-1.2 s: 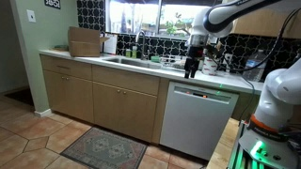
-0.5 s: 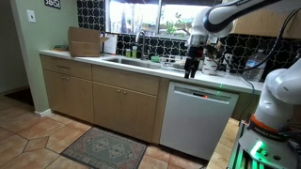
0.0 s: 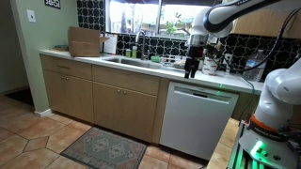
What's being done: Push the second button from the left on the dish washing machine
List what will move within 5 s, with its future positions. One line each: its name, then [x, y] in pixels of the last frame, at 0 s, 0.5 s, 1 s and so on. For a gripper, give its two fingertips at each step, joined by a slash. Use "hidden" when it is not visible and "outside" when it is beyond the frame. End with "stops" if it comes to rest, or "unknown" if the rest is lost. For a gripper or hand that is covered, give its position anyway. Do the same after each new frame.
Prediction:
gripper: [192, 78]/[187, 78] [192, 78]/[187, 78] [191, 77]/[183, 78] [193, 77]/[183, 81] [193, 79]/[183, 83] [193, 80]/[183, 85] [193, 84]/[185, 91] [193, 87]/[186, 94] [193, 89]/[186, 96] [192, 88]/[186, 95] [189, 89]/[187, 92]

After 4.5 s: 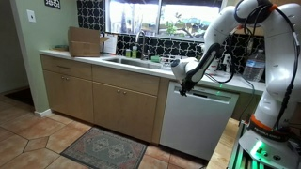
gripper: [192, 88]/[186, 95] [189, 89]/[187, 92] [186, 91]/[186, 91] [185, 92]/[185, 92] [185, 92]/[185, 92] [184, 92]/[184, 92] [184, 92]/[184, 92] [185, 92]/[185, 92] [184, 92]/[184, 92] [183, 93]/[182, 93] [187, 90]/[186, 93]

